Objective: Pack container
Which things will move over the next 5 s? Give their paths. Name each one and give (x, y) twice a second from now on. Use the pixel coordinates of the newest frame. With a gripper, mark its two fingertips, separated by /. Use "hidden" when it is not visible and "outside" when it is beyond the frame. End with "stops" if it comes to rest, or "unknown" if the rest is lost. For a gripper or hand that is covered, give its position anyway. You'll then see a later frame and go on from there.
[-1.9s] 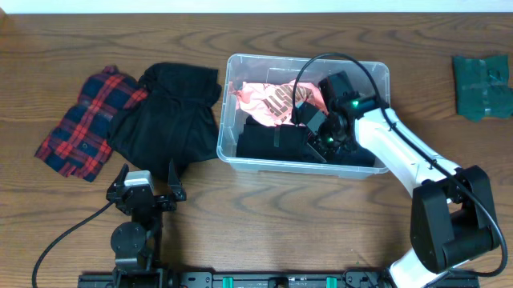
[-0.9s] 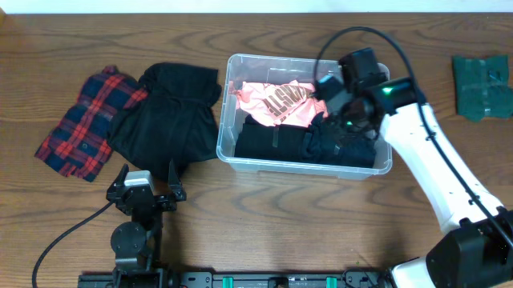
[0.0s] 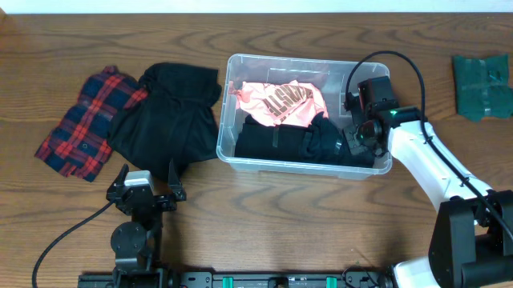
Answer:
robot's right gripper: (357, 138)/(357, 138) (356, 134)/(357, 134) (356, 143)/(356, 143) (359, 142)/(359, 142) (354, 144)/(354, 144) (346, 156)/(346, 156) (350, 141)/(350, 141) (382, 92)/(382, 92) (472, 63)/(492, 67) (493, 61)/outside (497, 81)/outside

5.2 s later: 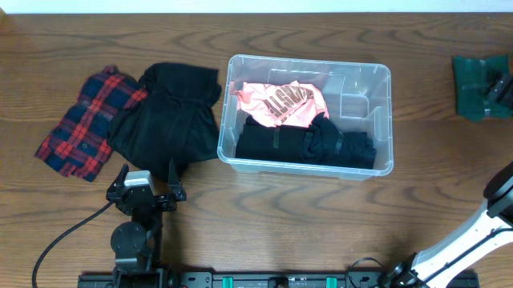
green folded garment: (483, 87) (480, 86) (478, 85) (477, 60) (390, 45) (329, 70) (336, 85) (337, 88) (340, 104) (341, 108) (341, 109)
robot's right gripper: (496, 86)/outside (481, 95)/outside (488, 97)/(490, 98) (504, 54)/(507, 55) (400, 50)/(403, 50) (339, 74)/(342, 76) (350, 93)/(353, 95) (349, 96)/(352, 98) (346, 103)/(356, 107) (335, 98)/(375, 98) (362, 86)/(362, 86)

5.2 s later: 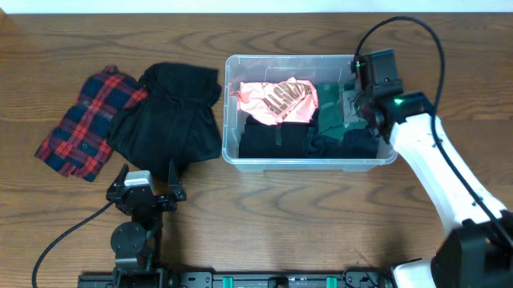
robot's left gripper: (127, 164)/(171, 160) (127, 164)/(171, 160) (127, 164)/(171, 160) (127, 164)/(171, 160) (127, 164)/(171, 160) (127, 164)/(171, 160) (127, 154)/(173, 154) (139, 113)/(181, 114) (159, 97)/(198, 99) (163, 97)/(203, 103) (172, 106)/(209, 112)
robot's right gripper: (357, 101)/(357, 101) (351, 127)/(351, 127) (351, 114)/(357, 114) (420, 84)/(466, 94) (450, 91)/(496, 107) stops

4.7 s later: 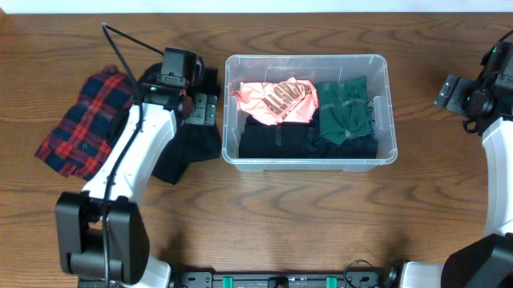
large black garment: (168, 121) (168, 121) (168, 121) (168, 121) (168, 120) (164, 107) (154, 76) (243, 71) (292, 91) (302, 101) (303, 108)
robot's left gripper: (168, 102)/(206, 108) (174, 108)/(210, 114) (176, 115)/(211, 121) (177, 116)/(208, 122) (188, 120)/(189, 120) (179, 113)/(182, 114) (156, 70)/(160, 72) (235, 77)/(238, 80) (287, 98)/(289, 102) (296, 101)/(297, 104) (297, 101)/(300, 110)

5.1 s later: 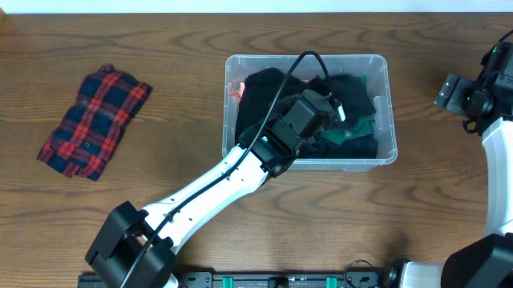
robot's left gripper: (296, 92)/(304, 114) (301, 86)/(315, 123) (315, 115)/(316, 115) (286, 110)/(286, 111) (286, 139)/(286, 139) (284, 143)/(284, 144) (305, 100)/(306, 100) (332, 121)/(333, 121) (332, 143)/(332, 143) (332, 123)/(333, 124) (221, 79)/(224, 80)

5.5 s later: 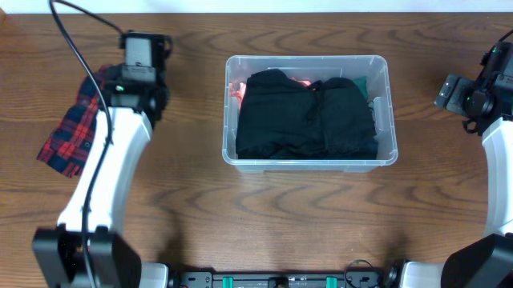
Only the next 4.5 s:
red plaid shirt: (93, 123) (93, 123) (93, 123) (93, 123) (93, 122) (93, 120) (101, 103) (132, 61) (201, 76) (269, 90)
robot's left gripper: (108, 80)/(129, 82) (102, 100)/(134, 109) (105, 115)/(136, 125) (109, 120)/(136, 129) (112, 121)/(126, 126) (116, 121)/(120, 122) (111, 97)/(114, 98) (146, 55)/(149, 56) (264, 72)/(266, 74) (298, 102)/(299, 104)

